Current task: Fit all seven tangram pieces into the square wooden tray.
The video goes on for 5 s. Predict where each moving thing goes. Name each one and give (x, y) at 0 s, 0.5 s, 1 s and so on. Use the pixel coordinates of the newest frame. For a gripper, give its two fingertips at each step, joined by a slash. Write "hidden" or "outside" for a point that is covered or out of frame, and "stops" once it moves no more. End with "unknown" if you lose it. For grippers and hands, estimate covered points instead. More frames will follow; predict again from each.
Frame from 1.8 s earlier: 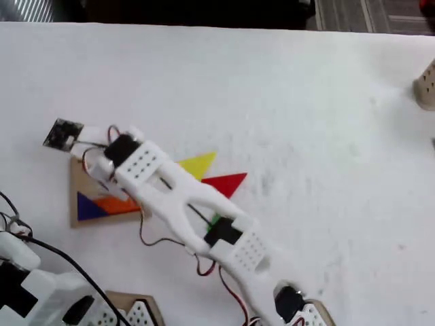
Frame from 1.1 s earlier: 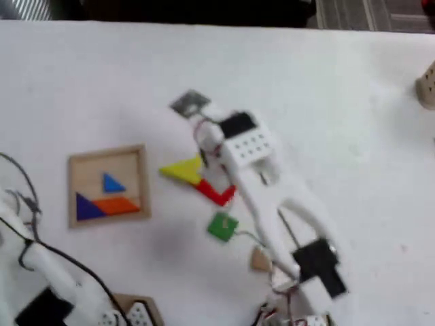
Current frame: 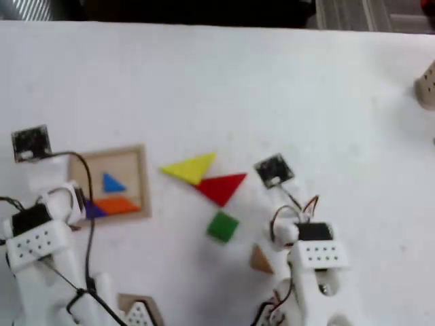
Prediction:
left gripper: (72, 198)/(83, 196) (101, 184)/(113, 182) (118, 176)/(133, 174) (116, 179)/(137, 176) (114, 182)/(140, 178) (113, 182)/(142, 177) (112, 179)/(142, 170) (111, 175)/(141, 163) (109, 174)/(138, 163) (107, 172)/(135, 163) (106, 167)/(133, 160)

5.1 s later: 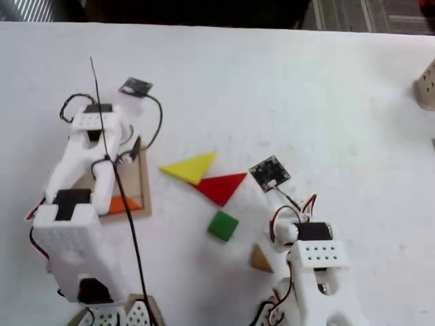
small blue triangle: hidden hidden (97, 173) (97, 173) hidden hidden (80, 173) hidden hidden hidden hidden
orange parallelogram: (116, 205) (117, 199) (117, 194) stops
left gripper: (106, 166)/(133, 160) (81, 156)/(103, 148) (56, 146)/(74, 137) (90, 165)/(112, 159) (98, 173)/(119, 167) (91, 170)/(107, 165) (76, 167)/(90, 162) (82, 173)/(101, 168) (83, 175)/(101, 171) (80, 175)/(93, 173) (83, 178)/(104, 171)

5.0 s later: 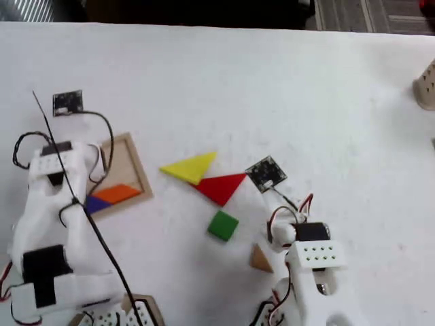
square wooden tray: (105, 179) (105, 179) (105, 179) (105, 179) (105, 179) (105, 179) (105, 179) (105, 179) (105, 179) (112, 180) (116, 180)
small blue triangle: hidden hidden (75, 172) (75, 172) (75, 172) (75, 172) (75, 172) (75, 172) (75, 172) (85, 170) (90, 168)
left gripper: (83, 178)/(104, 171) (62, 164)/(79, 158) (41, 151)/(55, 145) (40, 146)/(52, 141) (48, 148)/(61, 143) (46, 155)/(58, 150) (44, 162)/(56, 157) (44, 169)/(57, 164) (40, 172)/(52, 168) (60, 171)/(70, 168) (77, 177)/(88, 174)

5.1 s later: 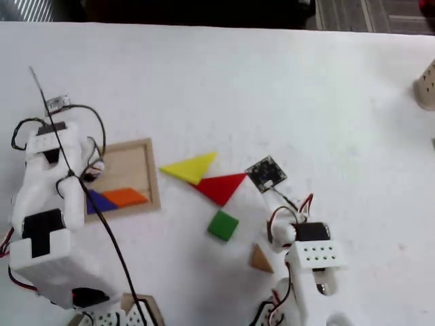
square wooden tray: (116, 180) (116, 180) (116, 180) (123, 182) (129, 183) stops
small blue triangle: (91, 167) (91, 167) (91, 167) (101, 166) (109, 165) stops
orange parallelogram: (124, 197) (124, 197) (124, 197) (128, 200) (132, 202) stops
large yellow triangle: (191, 168) (191, 168) (191, 168) (196, 168) (200, 168) stops
left gripper: (80, 179)/(91, 176) (60, 173)/(71, 170) (63, 169)/(73, 166) (70, 173)/(81, 170) (71, 179)/(83, 177) (60, 184)/(72, 181) (60, 182)/(71, 180) stops
right gripper: (271, 240)/(283, 232) (271, 240)/(283, 232) (271, 240)/(283, 232) (271, 240)/(283, 232) (271, 240)/(283, 232) (272, 242)/(282, 233) (257, 256)/(267, 244) (249, 261)/(259, 249) (246, 257)/(257, 246) (242, 261)/(254, 248) (238, 267)/(252, 251)

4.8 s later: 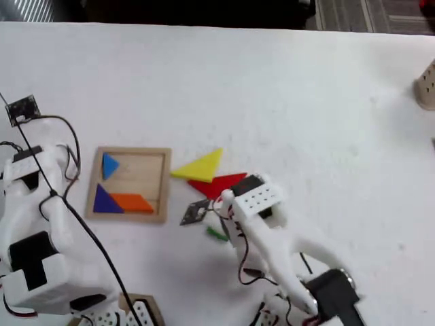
right gripper: (245, 269)/(256, 255) (231, 264)/(247, 248) (234, 258)/(249, 243) (236, 260)/(248, 240) (242, 249)/(252, 230) (249, 228)/(257, 213) (244, 226)/(252, 209) (237, 230)/(246, 211) (235, 231)/(245, 211) (234, 227)/(243, 210) (233, 223)/(241, 209)

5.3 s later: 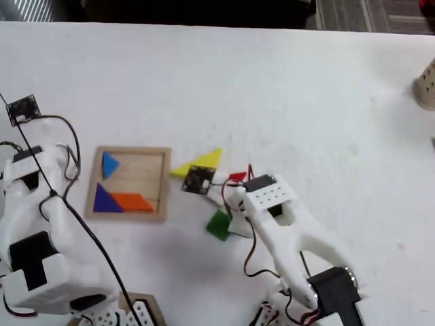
small brown triangle: hidden hidden hidden (156, 180) hidden hidden (135, 170) (135, 170) (135, 170) hidden hidden
left gripper: (61, 179)/(73, 177) (61, 179)/(73, 177) (49, 182)/(63, 176) outside outside outside outside (1, 149)/(15, 139) (79, 152)/(99, 147) (108, 168)/(128, 164) (130, 181)/(151, 179)
right gripper: (232, 221)/(240, 208) (235, 211)/(243, 199) (203, 209)/(212, 196) (156, 190)/(165, 177) (128, 185)/(137, 172) (128, 185)/(137, 167) (167, 163)/(178, 147) (237, 187)/(249, 174) (269, 228)/(283, 216) stops

